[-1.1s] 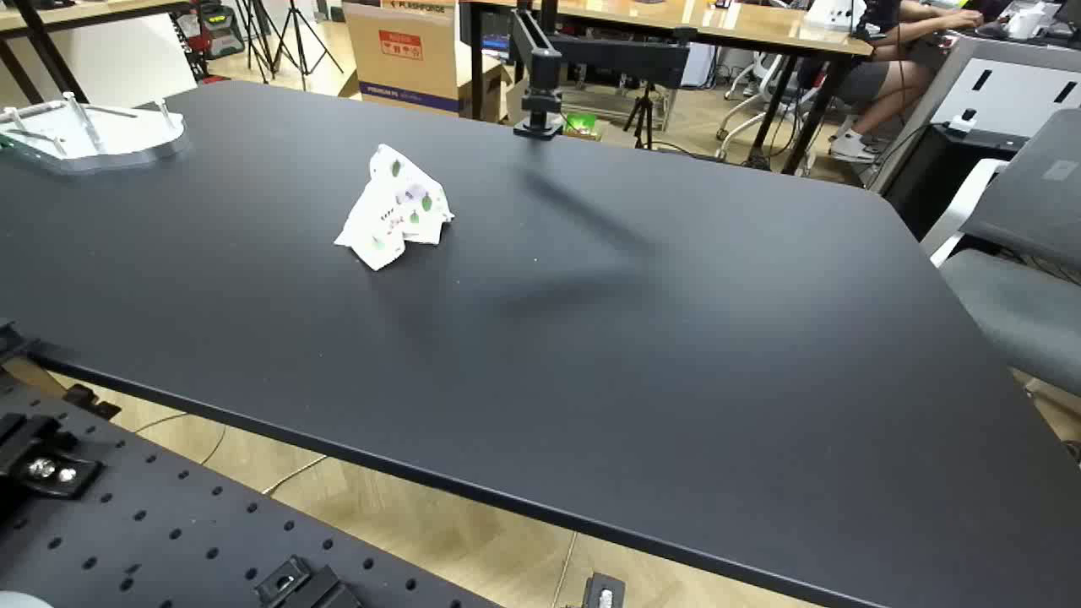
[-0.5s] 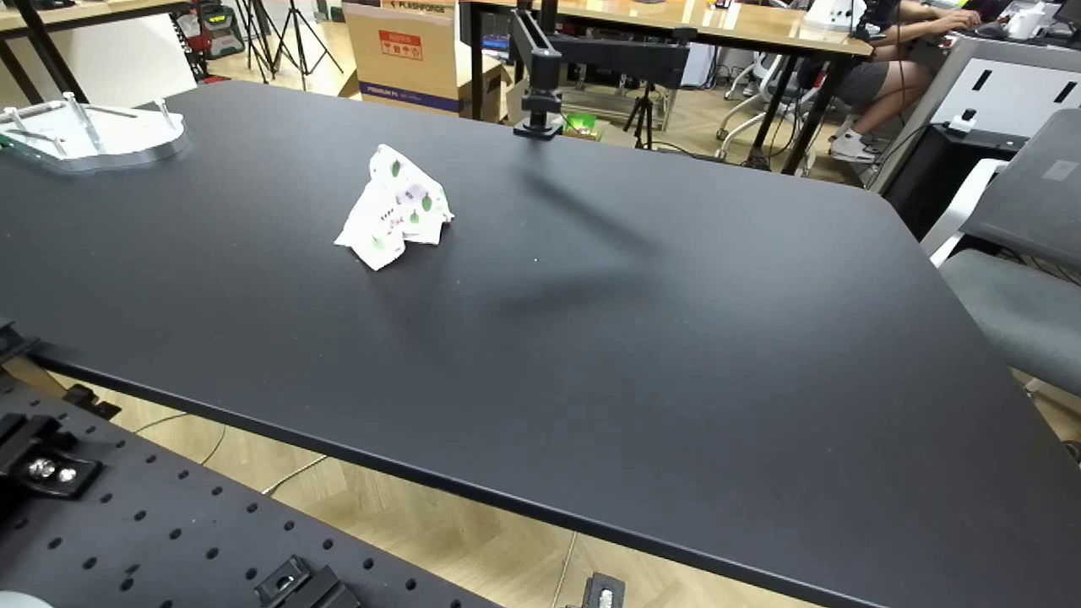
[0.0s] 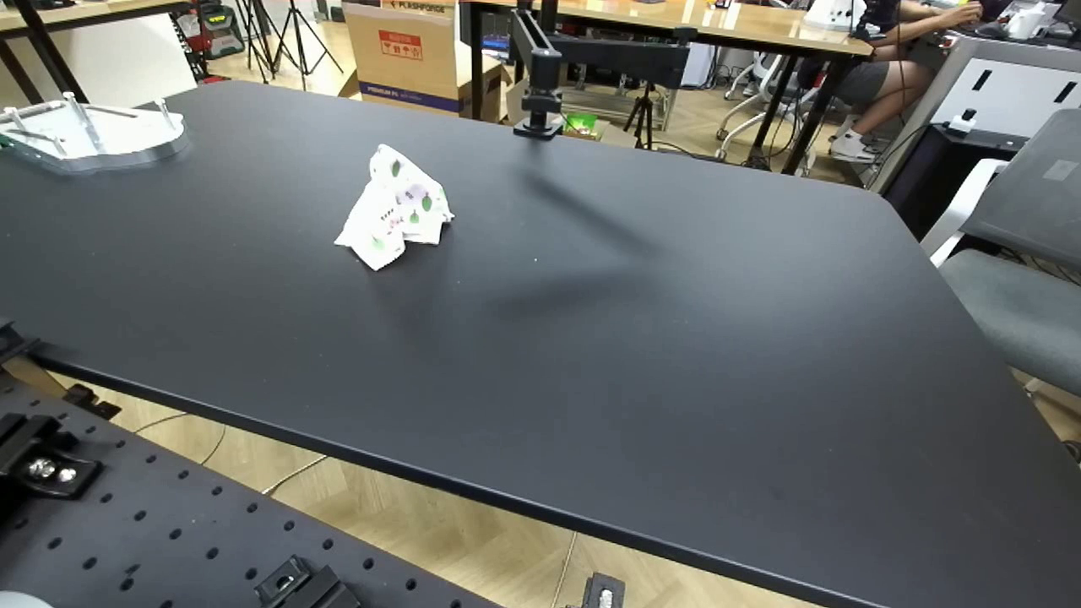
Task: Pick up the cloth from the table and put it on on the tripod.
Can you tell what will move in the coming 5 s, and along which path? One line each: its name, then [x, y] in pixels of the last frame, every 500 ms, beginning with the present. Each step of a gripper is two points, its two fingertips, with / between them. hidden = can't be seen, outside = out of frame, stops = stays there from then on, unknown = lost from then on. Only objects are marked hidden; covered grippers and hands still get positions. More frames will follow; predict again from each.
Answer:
white patterned cloth: [394, 208] [394, 208] [394, 208] [394, 208] [394, 208] [392, 202] [396, 165] [424, 66] [483, 43] [533, 29] [552, 30]
black robot gripper: outside outside [297, 57]/[391, 64] [321, 127]/[410, 132] [348, 165]/[420, 170] [370, 166]/[401, 169] [377, 140]/[387, 144] outside outside outside outside

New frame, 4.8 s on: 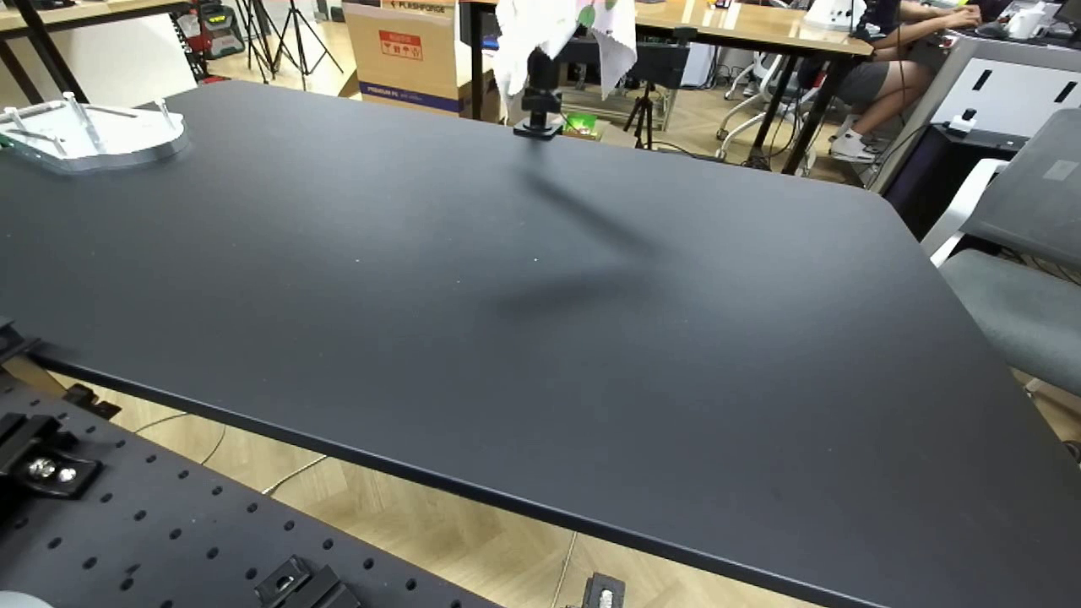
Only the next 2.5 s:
white patterned cloth: [562, 20] [539, 44] [539, 49] [541, 62] stops
black robot gripper: outside outside outside [557, 30]/[573, 32] [528, 14]/[573, 18] outside

